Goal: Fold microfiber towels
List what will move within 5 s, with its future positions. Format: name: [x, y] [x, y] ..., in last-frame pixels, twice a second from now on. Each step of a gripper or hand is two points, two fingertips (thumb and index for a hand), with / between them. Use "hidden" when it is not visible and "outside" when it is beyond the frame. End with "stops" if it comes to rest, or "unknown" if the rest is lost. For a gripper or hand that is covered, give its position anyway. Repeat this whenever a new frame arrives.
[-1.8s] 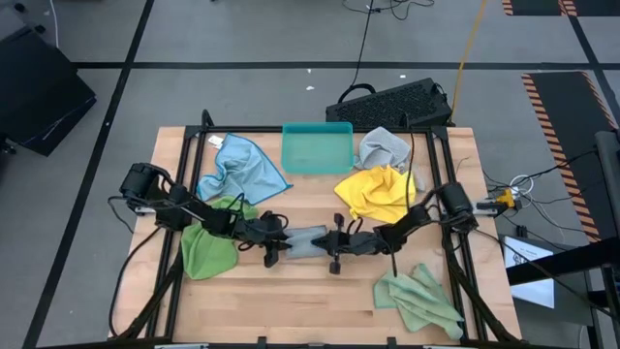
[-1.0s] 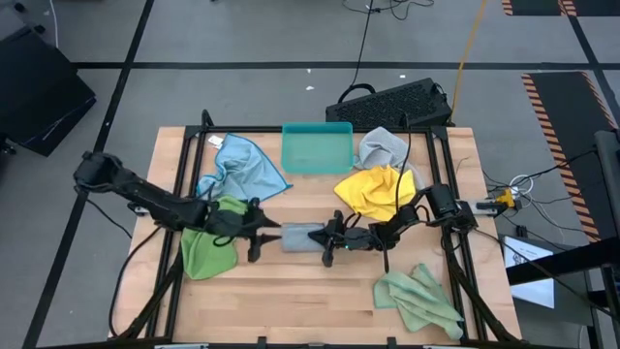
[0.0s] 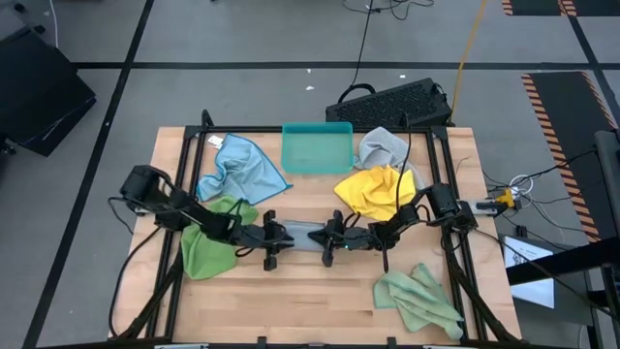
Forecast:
folded grey microfiber towel: [303, 237] [303, 236] [302, 236] [302, 234] [302, 234] [302, 234] [302, 233] [300, 233] [299, 227] [299, 222] [299, 218]
robot's left gripper: [294, 241]/[294, 246] [297, 242]/[296, 248] [292, 234]/[292, 240] [292, 235]/[292, 240] [292, 236]/[292, 241] [292, 236]/[292, 241] [292, 237]/[292, 242] [292, 237]/[291, 242] [287, 238]/[286, 250] [300, 228]/[300, 245] [298, 226]/[298, 232]
robot's right gripper: [313, 238]/[313, 238] [313, 238]/[313, 238] [312, 242]/[312, 241] [316, 248]/[318, 239] [317, 262]/[319, 252] [315, 256]/[316, 243] [313, 252]/[314, 238] [312, 243]/[312, 240] [308, 235]/[309, 234] stops

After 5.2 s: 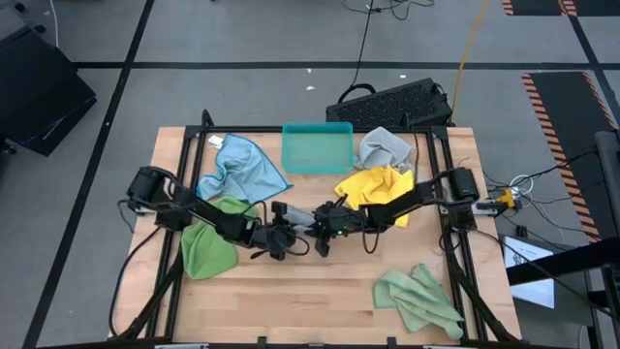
folded grey microfiber towel: [298, 217] [302, 188] [307, 142] [309, 137] [308, 134] [307, 135] [310, 145] [312, 148] stops
robot's left gripper: [296, 224]/[296, 225] [299, 186]/[299, 186] [305, 132]/[305, 133] [311, 135]/[311, 135] [307, 128]/[307, 129] [303, 128]/[304, 129] [307, 139]/[308, 141] [309, 137]/[309, 138] [309, 137]/[310, 138] [308, 141]/[309, 141] [313, 145]/[313, 145]
robot's right gripper: [304, 235]/[305, 232] [338, 226]/[341, 216] [347, 218]/[351, 209] [347, 194]/[352, 186] [347, 179]/[354, 172] [331, 159]/[337, 149] [310, 151]/[317, 137] [314, 151]/[316, 147] [316, 156]/[318, 152] [325, 163]/[331, 154] [322, 157]/[334, 140]

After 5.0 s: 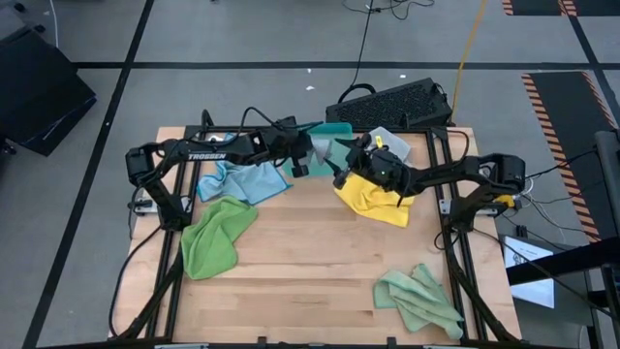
folded grey microfiber towel: [314, 151] [315, 151] [315, 150] [314, 150] [313, 148] [312, 141] [308, 144] [312, 148] [320, 149] [329, 158] [332, 168]
human hand: outside outside outside outside outside [268, 342]/[264, 333] [268, 335]/[263, 325] [279, 338]/[261, 316] [281, 343]/[269, 328] outside outside
robot's left gripper: [313, 145]/[313, 145] [313, 146]/[313, 147] [310, 151]/[310, 154] [302, 147]/[302, 151] [300, 147]/[300, 148] [296, 137]/[296, 138] [295, 134]/[295, 135] [304, 140]/[303, 141] [319, 144]/[319, 144] [326, 155]/[326, 155] [331, 164]/[330, 164]
robot's right gripper: [322, 157]/[334, 140] [315, 154]/[323, 142] [321, 145]/[322, 144] [320, 144]/[320, 143] [320, 148]/[323, 143] [325, 144]/[329, 139] [319, 153]/[322, 147] [321, 150]/[324, 146] [329, 154]/[332, 145] [331, 151]/[333, 133] [337, 151]/[338, 133]

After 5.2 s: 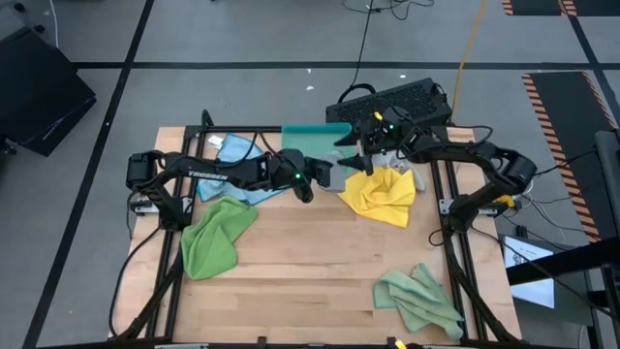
folded grey microfiber towel: [332, 172] [333, 171] [335, 170] [333, 165] [330, 157] [327, 150] [326, 144] [322, 143] [304, 141] [310, 146] [308, 150]
robot's left gripper: [332, 164]/[331, 164] [334, 167]/[333, 167] [333, 166]/[332, 166] [317, 138]/[317, 151] [310, 142]/[314, 152] [310, 139]/[316, 157] [320, 143]/[323, 158] [311, 145]/[311, 146] [292, 148]/[292, 148] [298, 151]/[298, 152] [295, 153]/[294, 154]
robot's right gripper: [336, 162]/[333, 146] [334, 166]/[329, 155] [332, 161]/[332, 160] [332, 143]/[332, 142] [330, 136]/[330, 135] [329, 136]/[329, 135] [330, 134]/[330, 133] [327, 141]/[328, 139] [325, 152]/[330, 140] [339, 158]/[343, 145] [358, 162]/[363, 150]

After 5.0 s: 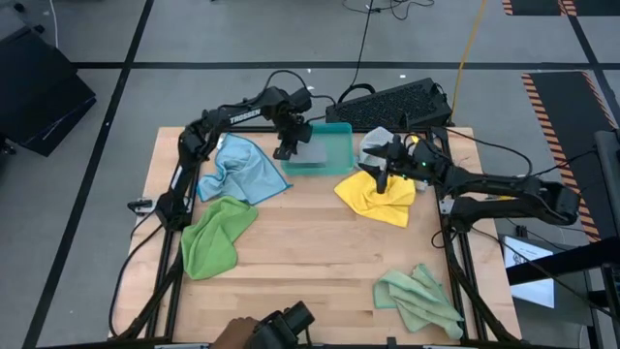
human hand: [262, 332]/[259, 321] [268, 324]/[261, 314] [274, 317]/[263, 307] [282, 313]/[268, 302] [292, 315]/[278, 305] [291, 323]/[281, 314] [268, 338]/[262, 331] [268, 324]/[264, 314] [264, 338]/[261, 330] [256, 343]/[252, 334] [255, 344]/[251, 336]
robot's left gripper: [295, 153]/[294, 154] [293, 154]/[293, 155] [297, 147]/[296, 151] [303, 131]/[301, 143] [312, 137]/[309, 149] [307, 146]/[306, 147] [295, 162]/[295, 162] [294, 151]/[294, 153] [293, 157]/[293, 158] [295, 158]/[295, 158] [297, 154]/[297, 154]
robot's right gripper: [358, 162]/[363, 150] [359, 162]/[364, 150] [359, 162]/[363, 150] [359, 164]/[364, 151] [359, 164]/[363, 152] [359, 164]/[363, 152] [358, 164]/[363, 151] [358, 164]/[363, 151] [358, 164]/[363, 151] [355, 165]/[360, 152] [314, 160]/[321, 143]

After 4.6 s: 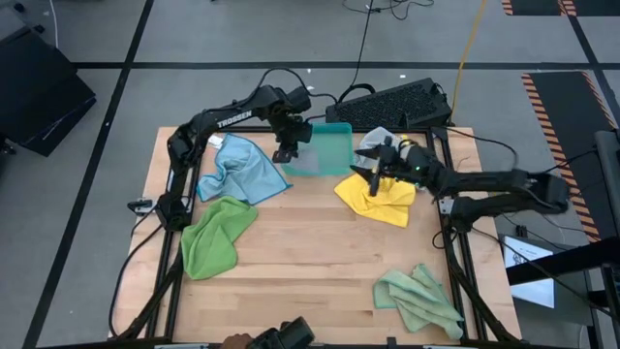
human hand: [254, 344]/[250, 335] [255, 344]/[251, 336] [264, 347]/[257, 340] [267, 347]/[262, 339] [284, 346]/[279, 341] outside [256, 340]/[251, 331] [257, 337]/[253, 327] [258, 334]/[255, 324] [260, 331]/[257, 322] [267, 326]/[264, 317]
robot's left gripper: [295, 156]/[295, 156] [297, 154]/[297, 155] [301, 154]/[301, 154] [301, 155]/[301, 158] [309, 142]/[305, 160] [304, 154]/[302, 163] [299, 154]/[298, 155] [301, 157]/[301, 158] [303, 161]/[302, 162] [303, 156]/[303, 159] [304, 141]/[304, 153]
robot's right gripper: [349, 164]/[353, 151] [311, 160]/[318, 143] [309, 163]/[313, 150] [310, 157]/[311, 156] [311, 155]/[311, 155] [311, 154]/[311, 154] [319, 160]/[321, 152] [334, 166]/[337, 157] stops

